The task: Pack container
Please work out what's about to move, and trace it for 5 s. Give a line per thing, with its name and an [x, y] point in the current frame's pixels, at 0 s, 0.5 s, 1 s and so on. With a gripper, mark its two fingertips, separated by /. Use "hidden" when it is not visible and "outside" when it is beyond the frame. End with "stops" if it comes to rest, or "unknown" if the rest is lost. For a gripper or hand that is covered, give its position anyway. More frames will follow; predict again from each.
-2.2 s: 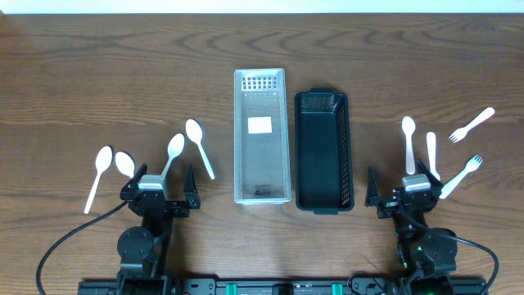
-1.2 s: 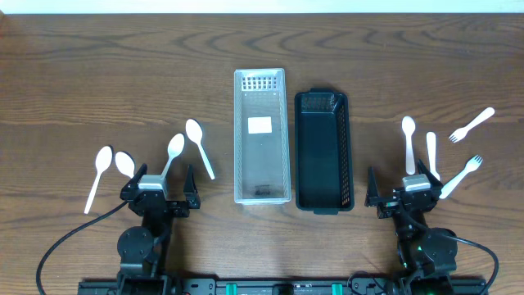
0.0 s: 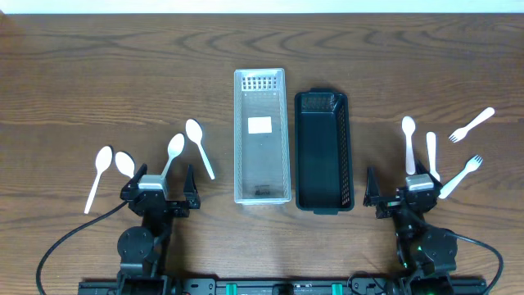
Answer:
white plastic spoon, thick handle: [409, 145] [409, 145] [409, 145] [409, 145] [409, 145] [409, 145] [410, 145] [410, 145] [385, 129] [340, 131] [325, 156]
robot's left gripper: [146, 165]/[190, 167] [144, 174]/[186, 170] [134, 162]/[179, 156] [138, 164]/[182, 159] [138, 161]/[182, 155] stops
robot's right gripper: [370, 169]/[414, 162] [378, 161]/[422, 160] [412, 113]/[453, 124] [399, 121]/[435, 125] [392, 123]/[427, 125] [395, 125]/[422, 126] [402, 126]/[415, 126] [403, 126]/[414, 126] [390, 81]/[402, 82] [325, 111]/[336, 112] [309, 131]/[345, 130]

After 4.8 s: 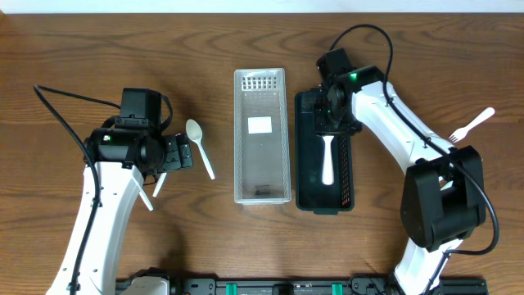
white plastic fork: hidden [432, 162] [432, 162] [432, 162] [432, 162] [432, 162] [433, 162] [413, 146] [377, 118] [342, 91] [327, 108]
robot's right gripper: [321, 132]/[333, 133] [339, 88]/[380, 93] [448, 125]/[488, 147] [421, 155]/[456, 168] [412, 166]/[446, 179] [420, 177]/[440, 184] [427, 180]/[438, 184] [428, 179]/[437, 182] [416, 152]/[425, 154] [344, 113]/[351, 112] [328, 129]/[335, 128]

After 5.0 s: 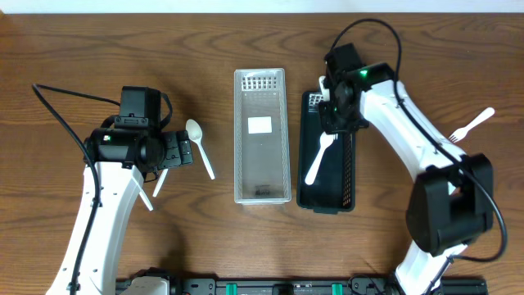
white plastic fork: [327, 108] [329, 137] [336, 142] [336, 142] [334, 141] [331, 140] stops
robot's right gripper: [328, 129]/[335, 128] [324, 143]/[340, 142] [351, 109]/[355, 109] [370, 129]/[370, 129] [359, 146]/[359, 146] [347, 141]/[348, 141] [391, 108]/[409, 114] [502, 117]/outside [468, 148]/[496, 177] [458, 149]/[486, 175] [456, 151]/[482, 175]

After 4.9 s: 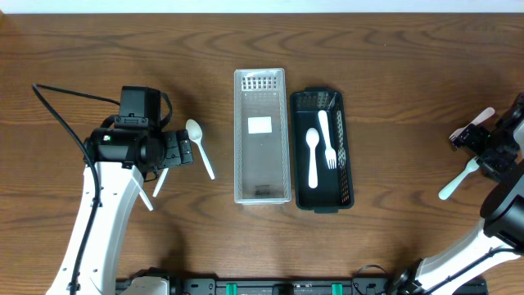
pale mint plastic fork: [461, 177] [461, 177] [459, 176] [456, 175] [417, 169] [369, 162] [322, 156] stops
robot's right gripper: [457, 149]/[484, 173] [455, 152]/[481, 175] [463, 158]/[474, 167] [463, 163]/[469, 168] [407, 84]/[417, 86] [310, 124]/[319, 123] [309, 102]/[331, 102] [463, 60]/[485, 83] [463, 110]/[482, 133] [456, 118]/[474, 140] [461, 123]/[471, 134]

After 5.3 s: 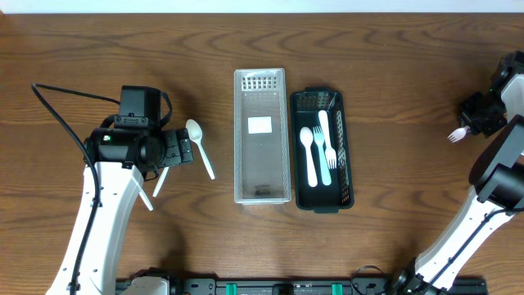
white plastic fork: [471, 125] [407, 101] [344, 76] [318, 115] [313, 124] [309, 134] stops
robot's left gripper: [139, 154]/[182, 147] [139, 154]/[182, 147] [139, 154]/[182, 147] [139, 154]/[182, 147] [139, 154]/[182, 147] [151, 139]/[194, 134] [149, 159]/[187, 158] [151, 154]/[187, 157] [150, 163]/[185, 165] [158, 165]/[172, 165] [166, 166]/[166, 166]
robot's right gripper: [465, 127]/[468, 130] [456, 108]/[457, 109] [339, 85]/[341, 86] [321, 134]/[323, 134] [316, 101]/[345, 102] [417, 76]/[454, 90] [412, 101]/[447, 114] stops

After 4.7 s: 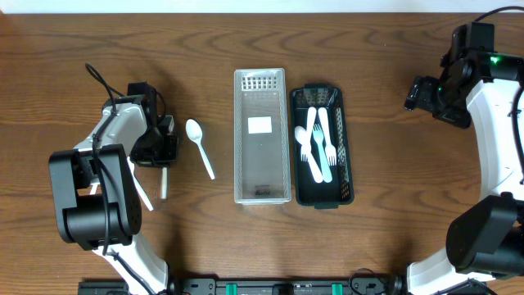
white plastic spoon, thin handle: [165, 166] [172, 157] [239, 125] [250, 144] [255, 151] stops
white plastic spoon, thin handle: [200, 148] [200, 148] [200, 148] [200, 148] [200, 148] [200, 148] [200, 148] [200, 148] [221, 148] [242, 148] [260, 147]
robot's left gripper: [164, 165]/[167, 165] [173, 156]/[174, 156] [242, 122]/[243, 122] [254, 142]/[265, 142] [200, 103]/[228, 100] [174, 136]/[202, 128] [188, 146]/[214, 137] [197, 147]/[208, 144] [197, 145]/[199, 144] [237, 121]/[240, 121] [254, 138]/[267, 141]

